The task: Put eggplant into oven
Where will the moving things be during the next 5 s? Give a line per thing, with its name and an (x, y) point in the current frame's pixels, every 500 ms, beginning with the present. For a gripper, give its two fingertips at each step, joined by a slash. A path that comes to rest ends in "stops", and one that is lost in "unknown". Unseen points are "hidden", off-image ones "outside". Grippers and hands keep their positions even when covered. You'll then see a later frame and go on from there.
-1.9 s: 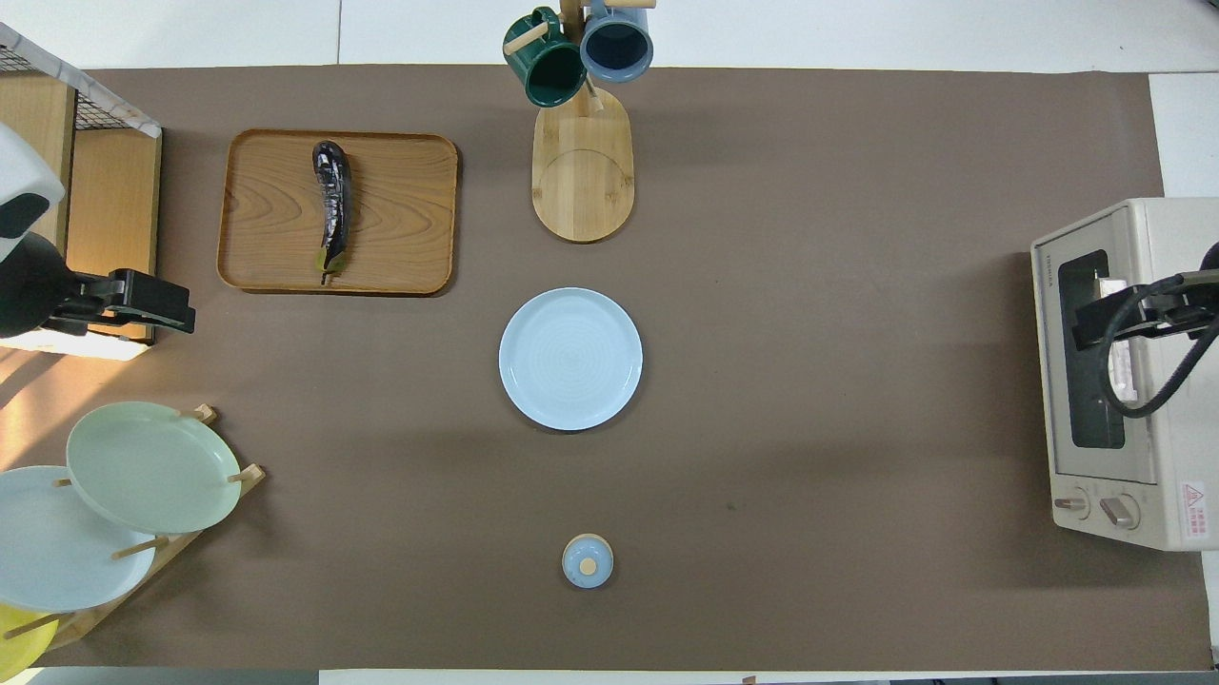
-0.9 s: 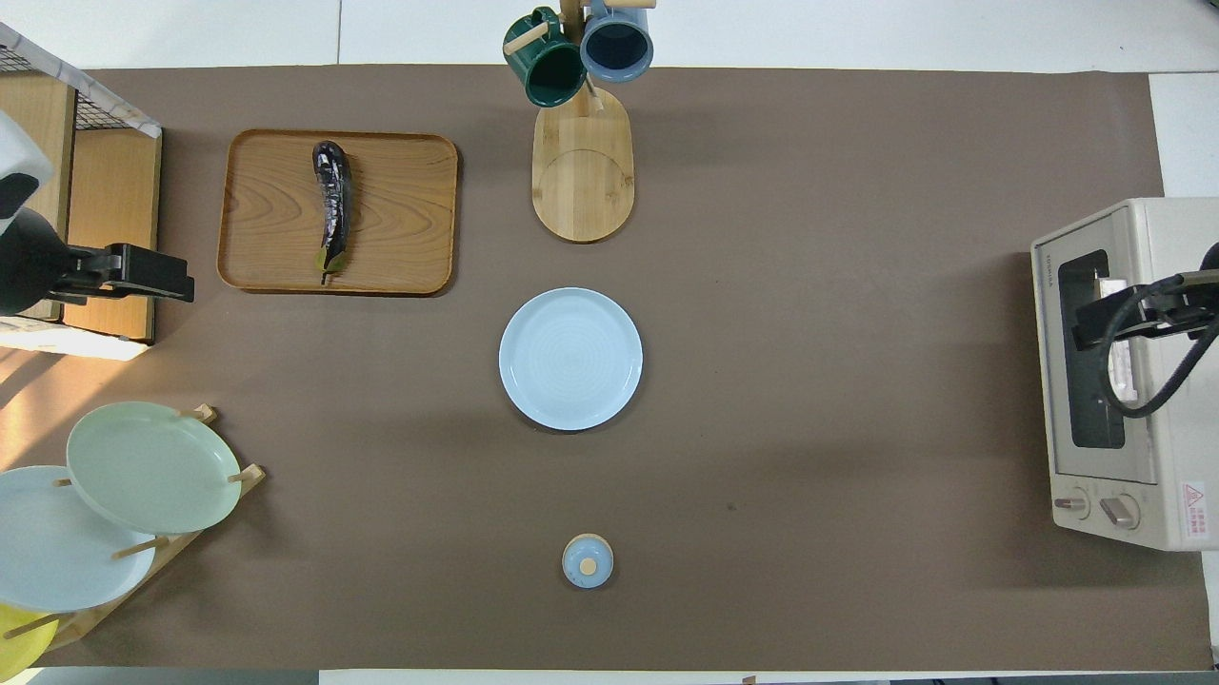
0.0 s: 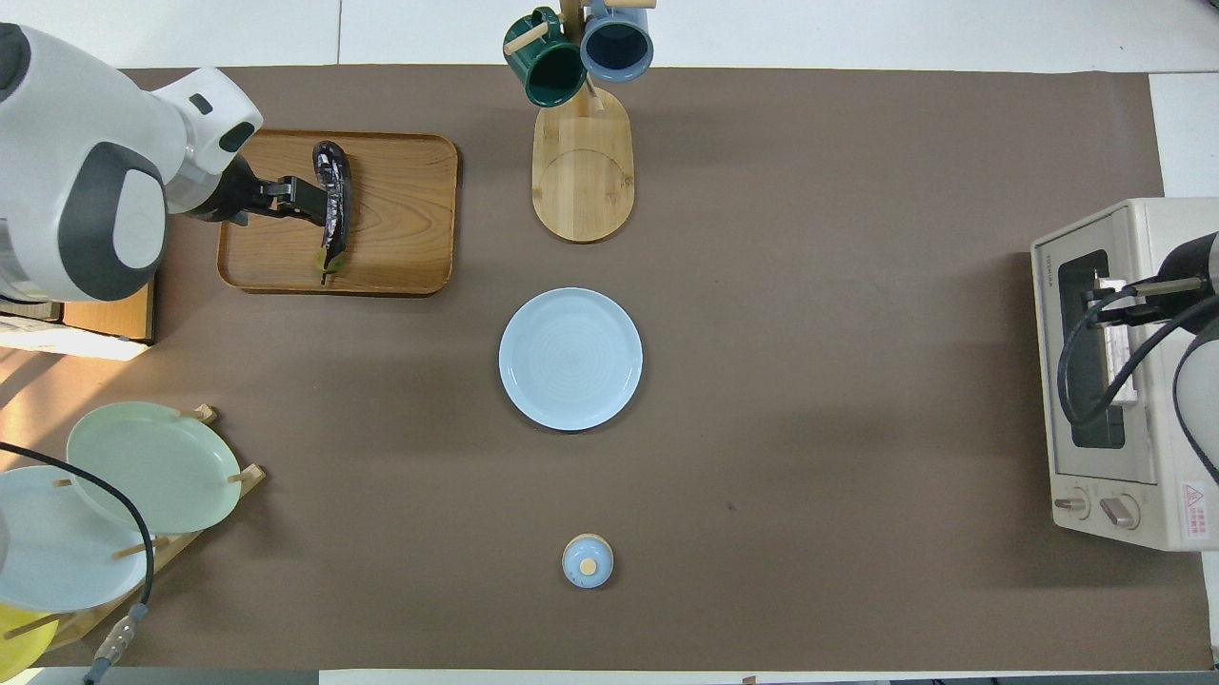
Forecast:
dark purple eggplant: (333, 205) (333, 205) (337, 207) (340, 204) (390, 217) (504, 284) (561, 343) (573, 361) stops
oven door with glass window: (1093, 348) (1093, 348) (1059, 349) (1021, 352) (993, 357) stops
robot's left gripper: (346, 208)/(278, 205) (369, 215)/(305, 207) (370, 226)/(313, 218) (351, 217)/(333, 214) (378, 215)/(358, 214) (544, 304)/(523, 304) (585, 375)/(566, 375) (576, 366)/(556, 366) (532, 330)/(460, 334) (357, 270)/(274, 272) (248, 312)/(152, 312)
robot's right gripper: (1121, 332)/(1120, 332) (1123, 341)/(1122, 341) (1102, 339)/(1101, 339) (962, 342)/(961, 342) (919, 347)/(918, 347) (894, 349)/(893, 349) (893, 339)/(868, 337) (910, 338)/(841, 338) (893, 327)/(823, 329) (748, 306)/(672, 313) (547, 333)/(476, 337)

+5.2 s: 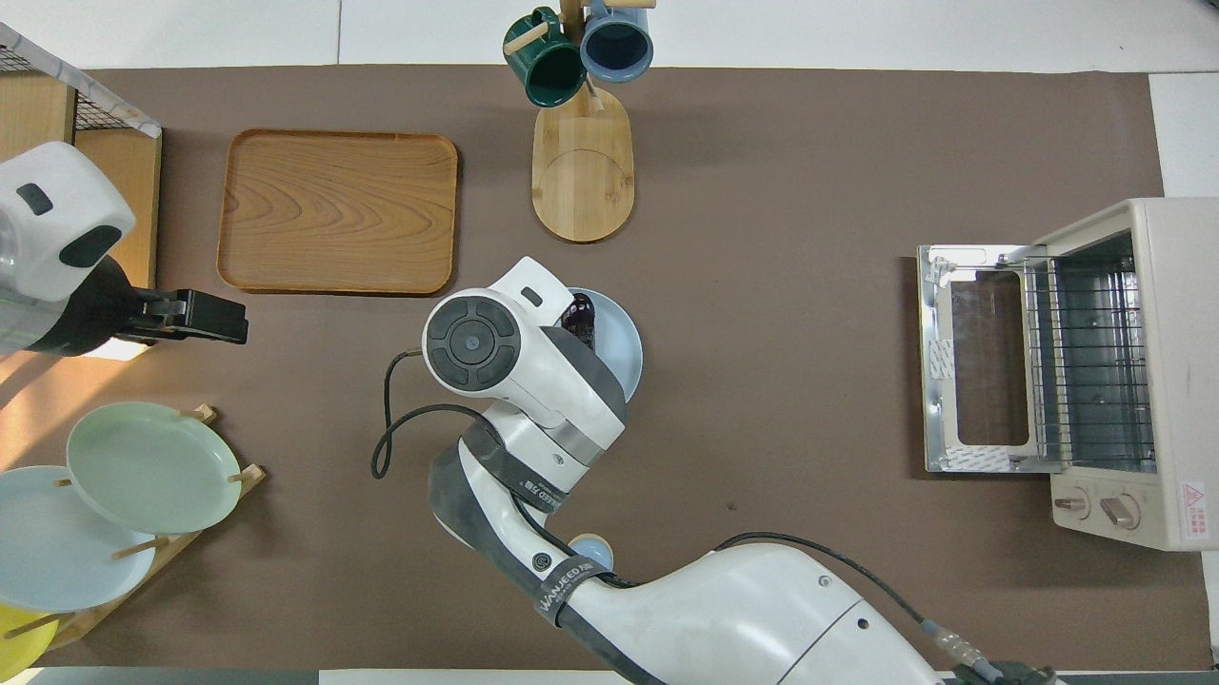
dark purple eggplant: (579, 360) (580, 360) (602, 360) (674, 342) (854, 340) (1077, 349) (1088, 350) (1079, 345) hidden (1104, 342) (1102, 342)
light blue plate: (571, 358) (573, 358) (590, 362) (661, 344) (842, 344) (1067, 355) (1078, 356) (1067, 350) hidden (1090, 358) (1090, 358)
robot's left gripper: (238, 328)/(140, 327) (214, 317)/(112, 313) (208, 298)/(109, 295) (196, 327)/(96, 324) stops
robot's right gripper: (543, 342)/(475, 347) (527, 368)/(485, 372) (526, 373)/(524, 373) (645, 349)/(643, 350) (906, 357)/(904, 357) (1019, 390)/(1017, 391) (1017, 391)/(1015, 391) (1018, 379)/(1007, 383) (946, 351)/(946, 351) (900, 348)/(900, 348) (900, 357)/(900, 357)

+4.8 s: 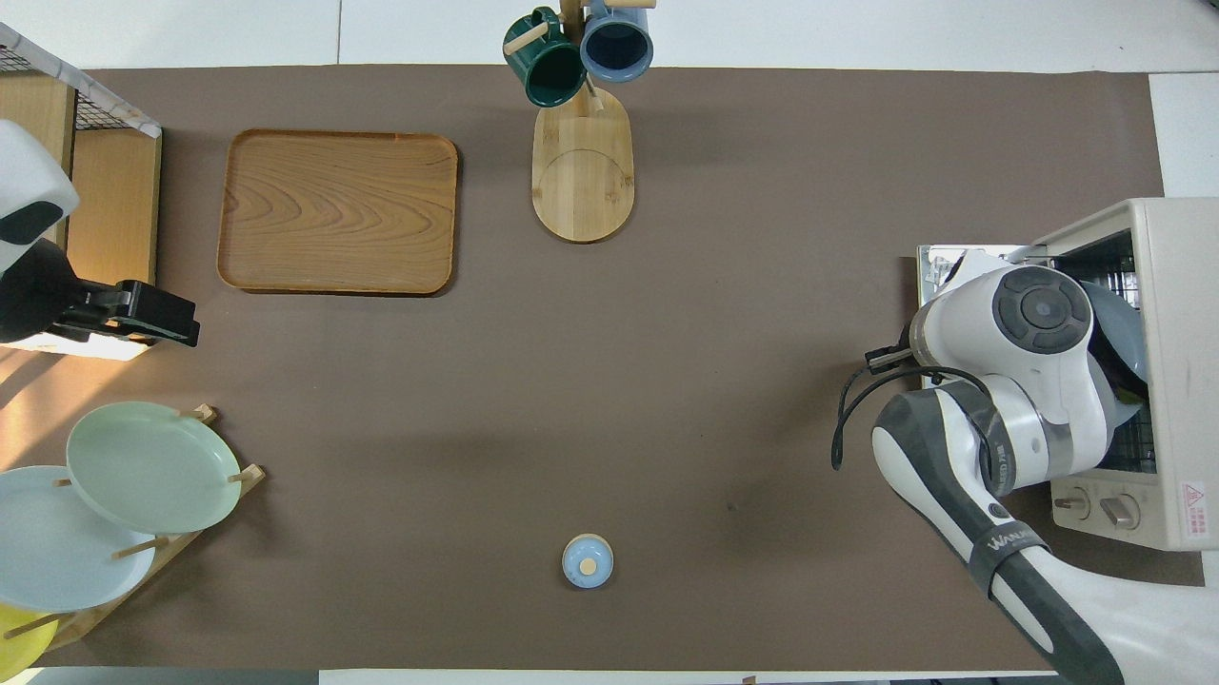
light blue plate: (1090, 358) (1090, 358) (1084, 356) hidden hidden (1145, 352) stops
oven door with glass window: (988, 358) (988, 358) (988, 358) (1073, 349) (1089, 348) stops
robot's right gripper: (901, 353)/(901, 353) (902, 363)/(902, 363) (914, 364)/(914, 364) (1006, 345)/(1005, 345) (1107, 345)/(1106, 345) (1176, 322)/(1106, 352) (1188, 316)/(1089, 348) (1155, 316)/(1056, 339) (1167, 313)/(1066, 335) (1171, 309)/(1069, 331) (1181, 311)/(1076, 330)

